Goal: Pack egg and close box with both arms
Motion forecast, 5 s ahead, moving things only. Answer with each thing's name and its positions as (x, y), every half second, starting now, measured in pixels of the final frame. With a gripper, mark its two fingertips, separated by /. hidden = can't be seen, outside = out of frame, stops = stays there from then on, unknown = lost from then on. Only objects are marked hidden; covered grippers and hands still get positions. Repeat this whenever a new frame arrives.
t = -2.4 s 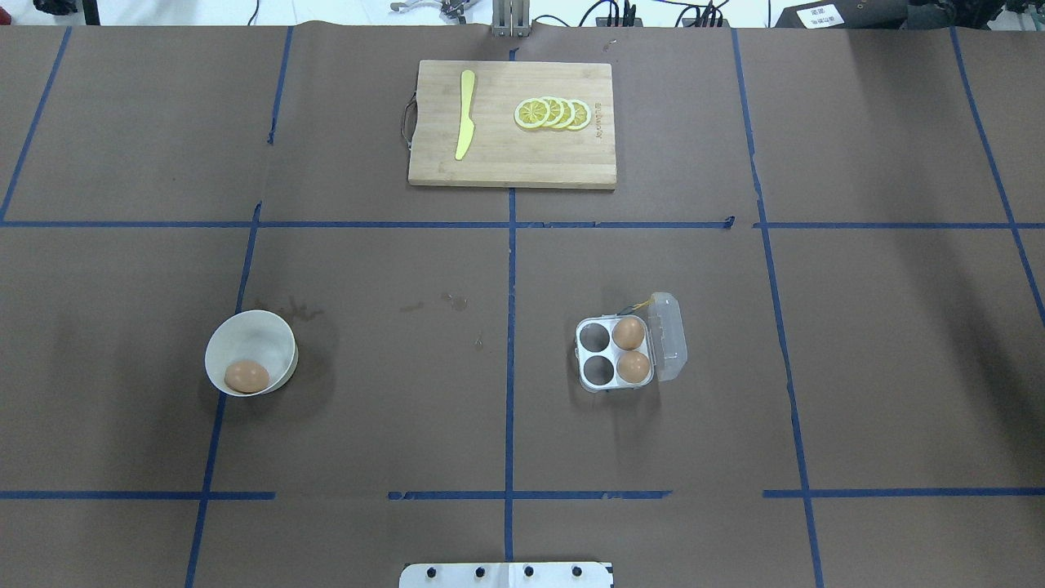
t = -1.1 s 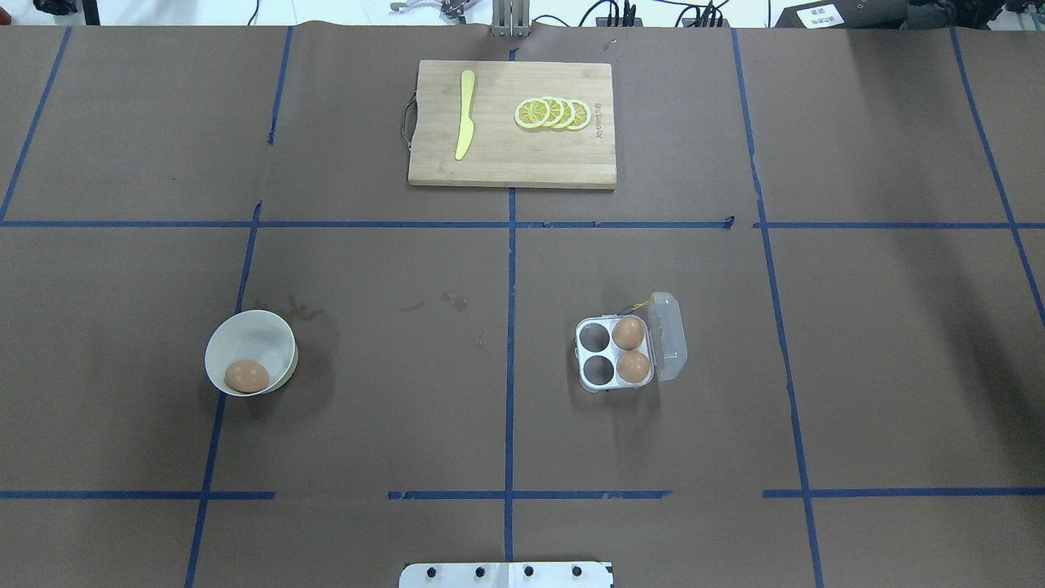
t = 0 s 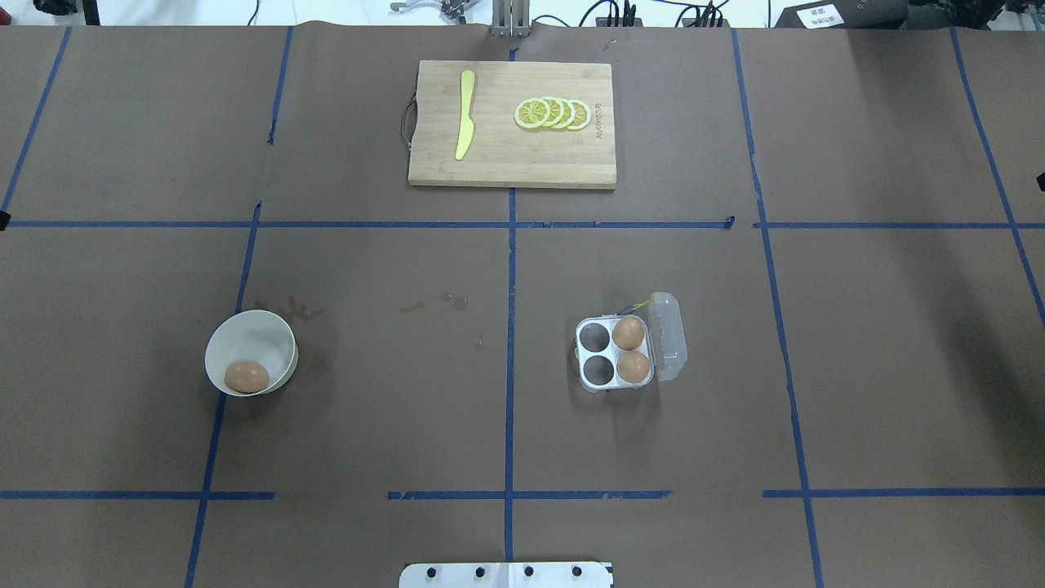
robot's left gripper: outside/(2, 223) (128, 278)/(193, 264) (206, 333)/(268, 303) (208, 359)/(268, 330) (208, 372)/(259, 349) (217, 372)/(264, 351) (221, 374)/(263, 355) (221, 376)/(262, 358) (224, 382)/(264, 364) (225, 386)/(265, 368) (228, 387)/(263, 372)
robot's right gripper: (1043, 184)/outside outside (1042, 203)/outside (1034, 205)/outside stops

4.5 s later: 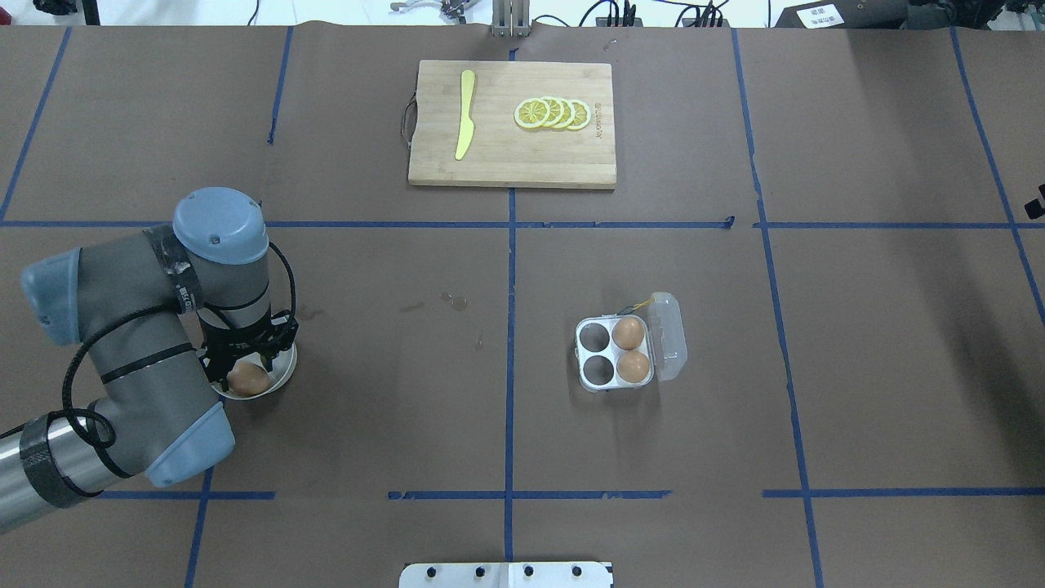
brown egg: (248, 377) (247, 379) (262, 368) (331, 327) (400, 287) (495, 314) (571, 337) (587, 340) (599, 343) (603, 355) (603, 364)
robot's left gripper: (225, 386)/(265, 368) (228, 387)/(263, 372) (220, 385)/(257, 370) (263, 355)/(300, 340) (381, 290)/(419, 279) (500, 299)/(537, 294) (559, 334)/(593, 332) (575, 337)/(610, 335) (582, 337)/(616, 336) (586, 349)/(620, 348) (587, 355)/(622, 354)
robot's right gripper: (1032, 212)/outside (1032, 212)/outside (1031, 212)/outside (1026, 214)/outside (1023, 214)/outside (1016, 214)/outside stops

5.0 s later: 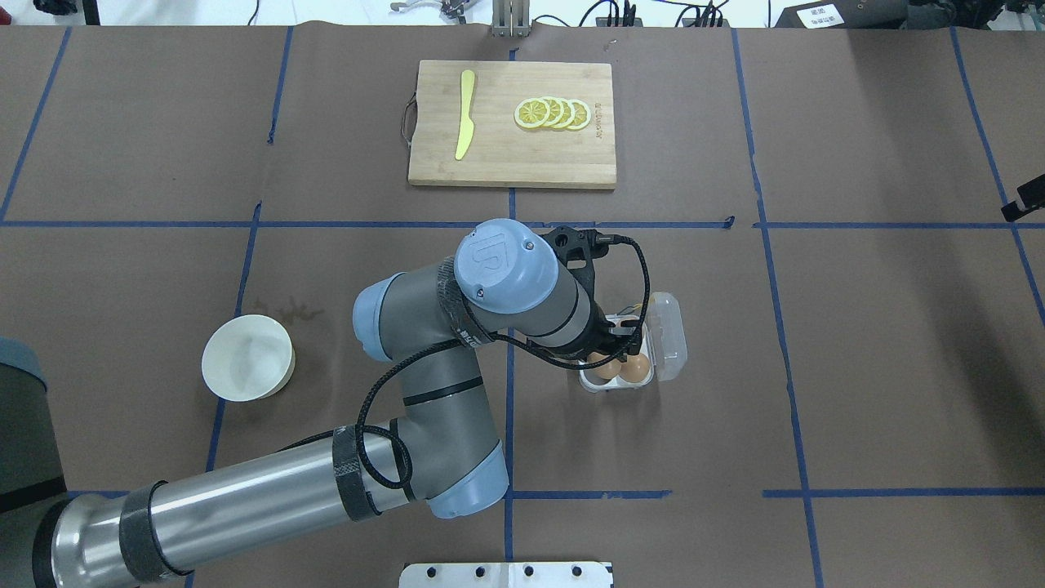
robot's left gripper: (587, 355)/(622, 355) (575, 355)/(627, 354) (560, 346)/(617, 345) (446, 296)/(500, 297) (283, 206)/(335, 217) (181, 162)/(232, 182) (158, 146)/(209, 168) (69, 117)/(121, 146) outside outside outside
robot's right gripper: (1009, 215)/outside (1009, 214)/outside (1006, 212)/outside (952, 214)/(1008, 217) (857, 244)/(894, 247) (738, 288)/(739, 288) (603, 326)/(603, 326) (641, 272)/(648, 275) (816, 216)/(869, 224) (994, 180)/outside outside

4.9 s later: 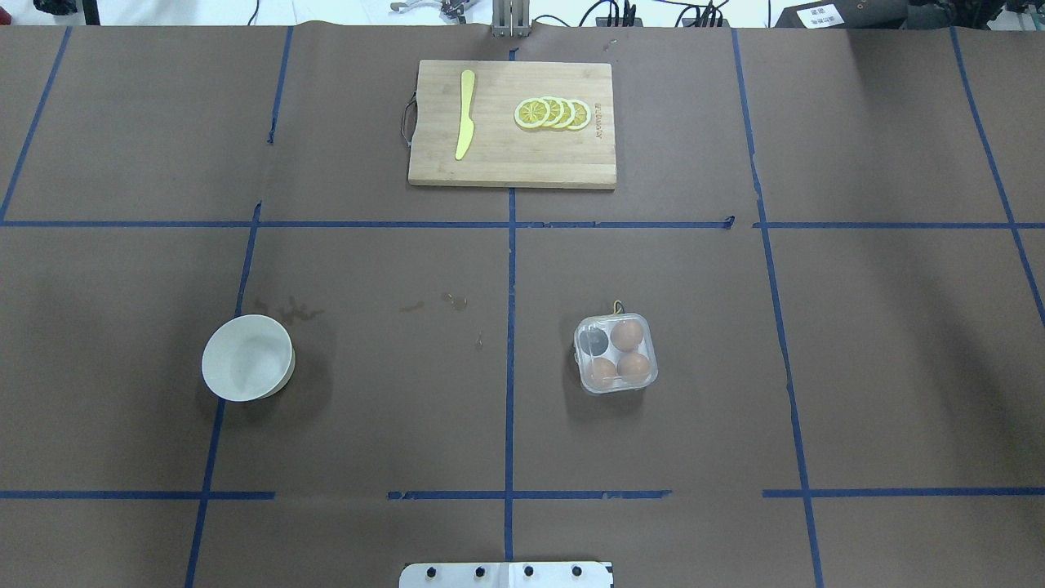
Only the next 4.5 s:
robot's right gripper: outside outside outside outside outside outside outside outside outside (1043, 186)/outside

